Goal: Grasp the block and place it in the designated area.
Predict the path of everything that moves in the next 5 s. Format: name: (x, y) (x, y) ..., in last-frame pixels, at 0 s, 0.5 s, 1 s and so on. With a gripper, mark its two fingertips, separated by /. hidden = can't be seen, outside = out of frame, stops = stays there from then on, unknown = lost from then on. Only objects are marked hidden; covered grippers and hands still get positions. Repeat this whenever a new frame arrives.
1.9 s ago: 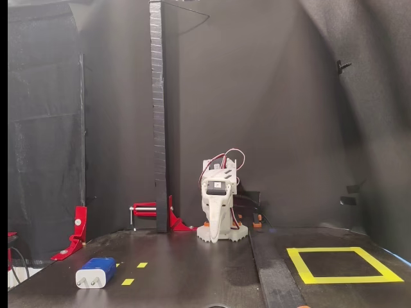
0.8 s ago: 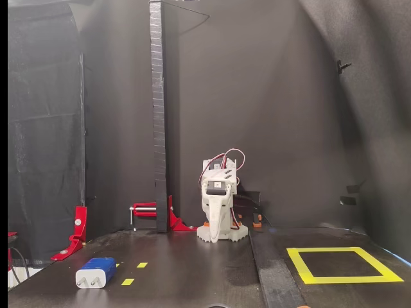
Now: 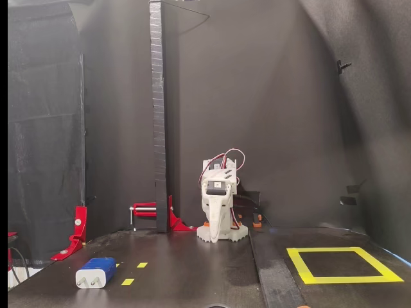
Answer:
gripper: (216, 242)/(216, 242) (216, 241)/(216, 241) (214, 224)/(214, 224) (211, 173)/(211, 173) (211, 155)/(211, 155) (183, 163)/(183, 163) (136, 175)/(136, 175) (129, 179)/(129, 179) (115, 176)/(115, 176) (91, 196)/(91, 196) (98, 214)/(98, 214)

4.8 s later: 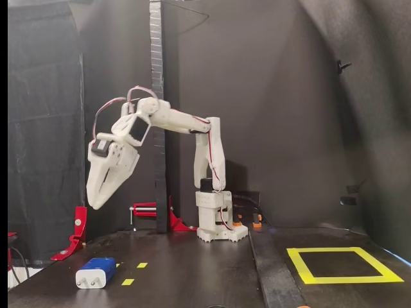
gripper: (92, 205)/(92, 205) (103, 216)/(103, 216) (97, 214)/(97, 214) (93, 214)/(93, 214) (92, 213)/(92, 213) (95, 215)/(95, 215) (95, 220)/(131, 226) (93, 221)/(139, 228) (85, 248)/(131, 253) (81, 272)/(127, 276) (80, 280)/(127, 284)

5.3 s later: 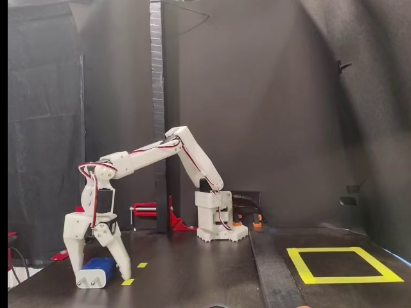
blue and white charger plug: (96, 273) (92, 273) (101, 269) (111, 235) (120, 211) (133, 209) (160, 212) (220, 212) (264, 207) (308, 202) (316, 203)
gripper: (80, 283)/(122, 285) (78, 284)/(106, 286) (86, 279)/(113, 279) (97, 244)/(123, 245) (109, 216)/(134, 218) (115, 215)/(141, 217) (149, 220)/(175, 221) (206, 222)/(235, 222) (262, 217)/(291, 216) (293, 211)/(320, 210) (304, 210)/(329, 209)

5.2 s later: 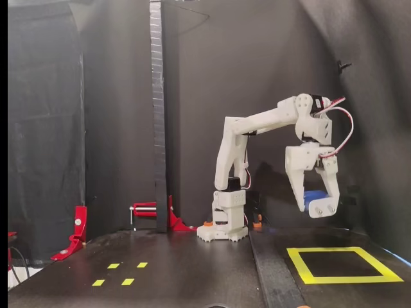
blue and white charger plug: (319, 203) (324, 227) (328, 247) (328, 251) (328, 255) stops
gripper: (305, 212)/(330, 211) (311, 235)/(335, 236) (313, 253)/(337, 255) (315, 262)/(339, 264) (311, 260)/(338, 263) (309, 254)/(355, 259) (308, 240)/(355, 244) (304, 205)/(354, 203) (304, 205)/(344, 203) (304, 206)/(304, 206) (311, 206)/(311, 206)

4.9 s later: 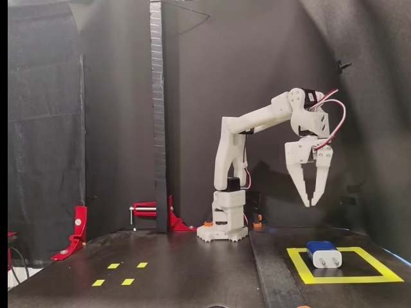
gripper: (310, 206)/(310, 206) (304, 206)/(304, 206) (289, 209)/(289, 209) (220, 214)/(220, 214) (190, 202)/(190, 202) (188, 174)/(188, 174) (190, 155)/(190, 155) (197, 156)/(197, 156) (199, 176)/(199, 176) (207, 225)/(207, 225) (211, 241)/(211, 241)

